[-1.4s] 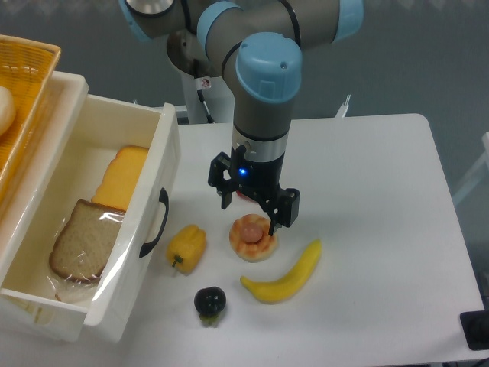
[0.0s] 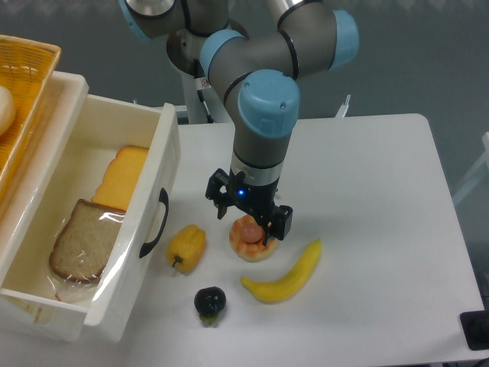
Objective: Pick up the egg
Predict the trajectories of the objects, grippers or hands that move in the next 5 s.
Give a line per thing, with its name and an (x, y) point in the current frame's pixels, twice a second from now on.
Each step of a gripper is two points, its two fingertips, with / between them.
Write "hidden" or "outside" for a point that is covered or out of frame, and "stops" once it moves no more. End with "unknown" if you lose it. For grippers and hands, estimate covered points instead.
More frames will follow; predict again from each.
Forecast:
brown egg: (251, 232) (251, 232) (251, 232) (251, 232) (251, 232) (251, 232) (251, 232) (252, 234) (254, 237) (256, 240) (257, 249)
gripper: (264, 240)/(223, 217) (260, 235)/(231, 204) (262, 241)/(245, 205) (262, 250)/(251, 212) (261, 251)/(252, 214) (262, 250)/(254, 213) (258, 251)/(249, 215) (256, 244)/(251, 224) (255, 238)/(253, 231) (262, 245)/(259, 238) (255, 259)/(250, 253)

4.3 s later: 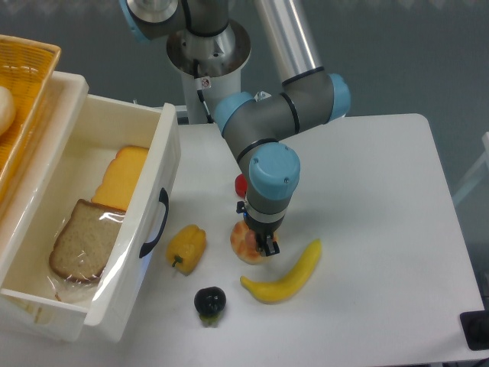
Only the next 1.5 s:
brown egg: (255, 238) (257, 246) (258, 254) (259, 258)
gripper: (259, 241)/(257, 234) (254, 256)/(249, 249) (260, 262)/(255, 256) (263, 264)/(258, 258)

